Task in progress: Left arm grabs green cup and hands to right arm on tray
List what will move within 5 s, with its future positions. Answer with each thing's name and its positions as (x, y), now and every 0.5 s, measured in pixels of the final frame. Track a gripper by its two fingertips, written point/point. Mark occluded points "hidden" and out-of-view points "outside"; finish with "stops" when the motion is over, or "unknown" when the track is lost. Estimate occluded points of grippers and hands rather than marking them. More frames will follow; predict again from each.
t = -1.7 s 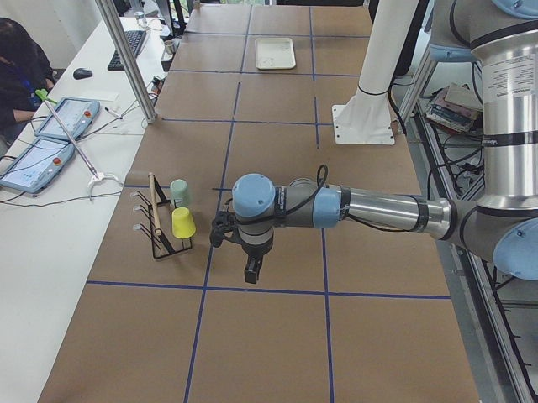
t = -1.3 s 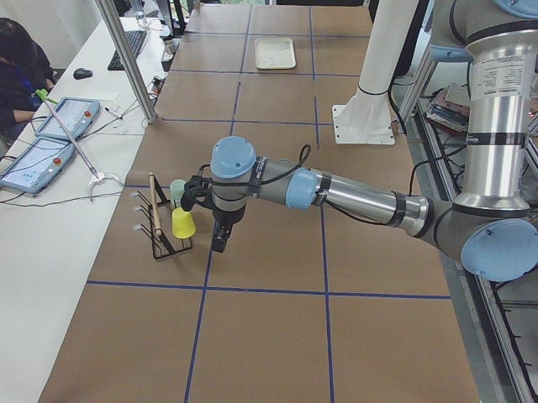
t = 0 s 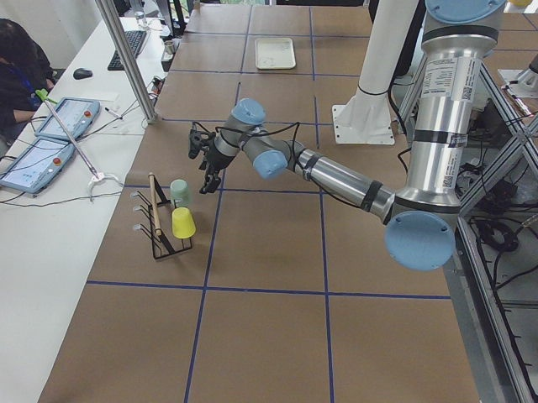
robot's left gripper: (202, 193)/(202, 171) (190, 184)/(188, 164) (185, 182)/(183, 162) (181, 190)/(180, 171) (179, 194)/(178, 175) (177, 199)/(177, 179) stops

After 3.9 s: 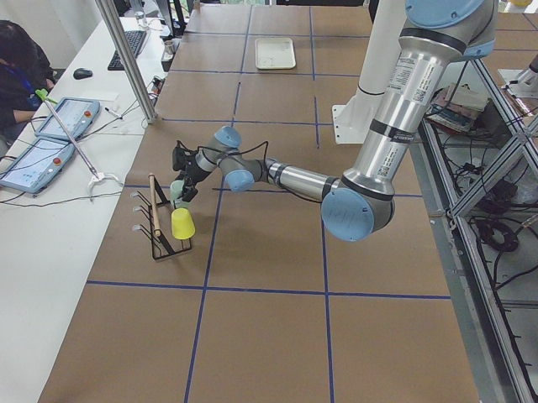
pale green cup: (179, 194) (179, 192) (179, 191) (180, 191) (180, 192) (180, 189) (181, 185) (177, 181) (175, 166) (175, 149) (197, 132)
robot's left gripper: (178, 201)/(178, 182) (178, 199)/(177, 181) (177, 198)/(177, 181) (176, 197)/(177, 181) (176, 198)/(177, 183) (176, 196)/(176, 183) (176, 190)/(176, 177) (172, 187)/(173, 173) (161, 168)/(163, 153) (168, 155)/(167, 138) (193, 147)/(189, 131)
robot's right gripper: (289, 8)/(288, 1) (289, 8)/(288, 1) (289, 8)/(288, 1) (289, 8)/(288, 1) (289, 8)/(288, 1) (289, 8)/(288, 1) (289, 8)/(288, 1) (289, 8)/(288, 1) (287, 8)/(287, 1) (280, 6)/(279, 1) (272, 9)/(274, 8)

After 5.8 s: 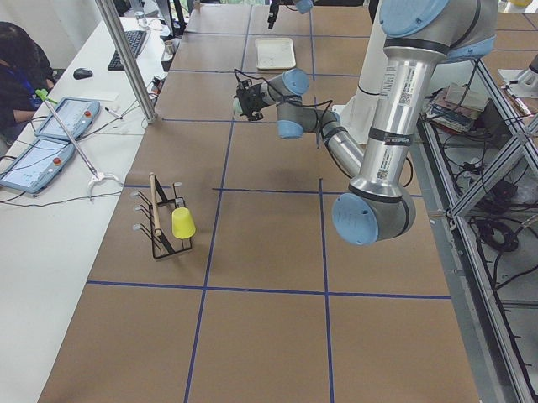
pale green cup: (241, 106) (262, 92) (282, 77) (300, 65) stops
robot's left gripper: (242, 114)/(237, 98) (272, 89)/(268, 73) (289, 77)/(286, 62) (294, 75)/(292, 61) stops
robot's right gripper: (270, 24)/(271, 30) (283, 24)/(283, 38) (303, 28)/(302, 47) (308, 31)/(307, 51) (303, 42)/(303, 59) (299, 44)/(299, 62) (296, 47)/(297, 64) (297, 50)/(297, 65) (299, 53)/(299, 64) stops

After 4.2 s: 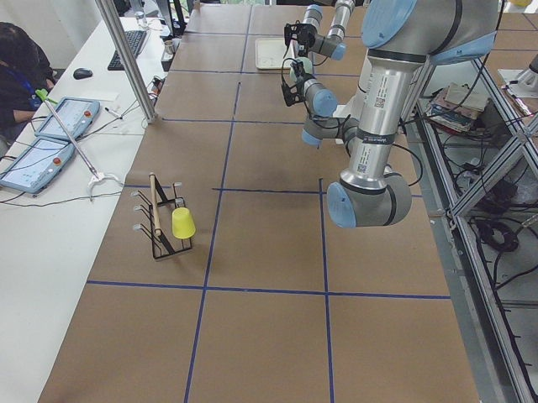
pale green cup: (303, 68) (303, 68) (303, 68) (303, 68) (303, 68) (305, 67) (297, 68) (287, 70) (279, 66) (271, 54) (267, 37)
robot's left gripper: (296, 79)/(293, 65) (296, 78)/(293, 64) (296, 78)/(293, 64) (296, 78)/(293, 64) (297, 82)/(293, 61) (293, 80)/(289, 59) (280, 82)/(276, 61) (257, 102)/(252, 80) (240, 133)/(236, 111) (233, 175)/(236, 153) (231, 219)/(243, 197)
robot's right gripper: (299, 54)/(299, 64) (299, 55)/(299, 64) (299, 57)/(299, 64) (299, 60)/(299, 62) (299, 60)/(299, 61) (302, 61)/(302, 61) (304, 60)/(304, 61) (293, 67)/(293, 67) (275, 71)/(275, 71) (272, 59)/(272, 59) (268, 41)/(268, 40)

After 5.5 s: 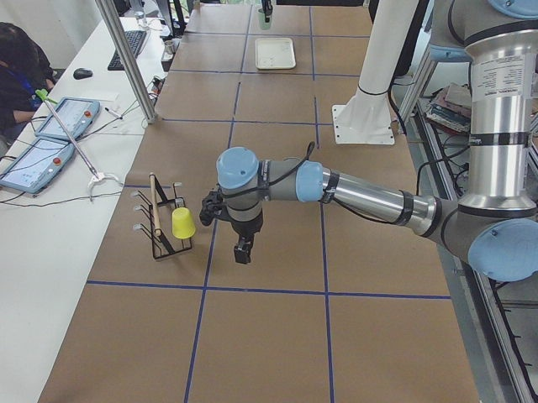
pale green cup: (265, 19) (267, 22) (269, 31) (270, 40) (272, 45) stops
robot's left gripper: (247, 259)/(256, 231) (255, 269)/(262, 240) (254, 269)/(261, 240) (255, 266)/(261, 237) (255, 266)/(262, 237) (255, 267)/(262, 237) (255, 267)/(262, 238) (256, 268)/(262, 238) (255, 272)/(261, 242) (254, 283)/(260, 253) (265, 291)/(269, 260)
robot's right gripper: (268, 24)/(268, 24) (271, 25)/(271, 25) (271, 39)/(271, 38) (274, 46)/(274, 46) (276, 51)/(276, 50) (275, 53)/(275, 52) (276, 53)/(273, 46) (276, 39)/(274, 31) (282, 18)/(278, 9) (287, 5)/outside (288, 4)/outside

